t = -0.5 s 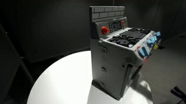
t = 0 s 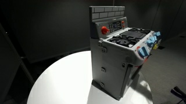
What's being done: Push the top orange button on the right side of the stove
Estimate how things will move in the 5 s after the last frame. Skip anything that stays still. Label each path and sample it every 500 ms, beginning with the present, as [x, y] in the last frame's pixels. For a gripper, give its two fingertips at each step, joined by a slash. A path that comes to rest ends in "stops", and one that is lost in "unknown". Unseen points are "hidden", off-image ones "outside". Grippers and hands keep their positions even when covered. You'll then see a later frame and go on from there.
black robot gripper: outside outside [169, 25]/[176, 22] [156, 20]/[164, 18] [145, 21]/[154, 19] [140, 22]/[149, 20] [135, 23]/[145, 21] [131, 23]/[140, 22] [127, 23]/[136, 23] [124, 24]/[132, 23] [123, 24]/[132, 22]

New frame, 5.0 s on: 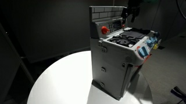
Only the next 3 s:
black robot gripper: [123, 24]/[132, 22] [130, 22]/[139, 21] [136, 20]/[145, 19] [146, 20]/[156, 18] [160, 21]/[169, 19] [167, 22]/[176, 20] [171, 25]/[179, 22]

